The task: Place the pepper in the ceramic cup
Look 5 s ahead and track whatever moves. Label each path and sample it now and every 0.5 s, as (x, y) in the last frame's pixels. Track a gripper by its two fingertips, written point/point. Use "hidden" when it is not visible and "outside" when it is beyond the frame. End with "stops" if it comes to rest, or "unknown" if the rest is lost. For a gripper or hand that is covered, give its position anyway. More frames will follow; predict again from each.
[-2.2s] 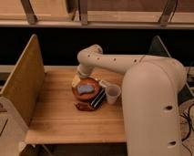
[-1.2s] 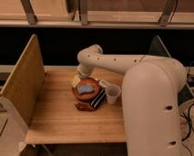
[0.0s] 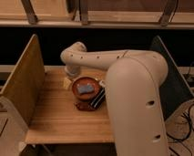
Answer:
robot's right gripper: (66, 89)/(77, 75) (68, 93)/(79, 77) (71, 96)/(82, 80) (63, 96)/(74, 81) (66, 102)/(78, 86) (66, 110)/(78, 94) (64, 110)/(76, 94) (63, 115)/(76, 100) (64, 118)/(77, 105) (67, 117)/(80, 103) (70, 116)/(82, 102)

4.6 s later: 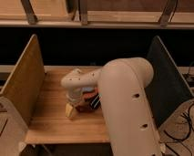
dark red pepper: (85, 108) (85, 108) (85, 109) (85, 109) (85, 110) (85, 112) (85, 104) (90, 94) (98, 90) (104, 90) (102, 101)
robot's right gripper: (69, 116)/(81, 103) (70, 116)/(82, 102) (73, 120)/(83, 105) (76, 121)/(83, 106) (77, 116)/(80, 110) (78, 114)/(78, 113) (76, 107)/(77, 106) (84, 90)/(85, 89) (96, 82)/(97, 81) (98, 81)/(100, 80) (95, 96)/(96, 95)

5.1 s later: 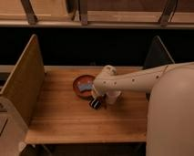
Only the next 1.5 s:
dark red pepper: (102, 100) (102, 88) (104, 80) (109, 85)
robot's right gripper: (95, 95)/(97, 94) (95, 82)/(96, 81) (97, 72)/(98, 71) (102, 75)/(104, 74)

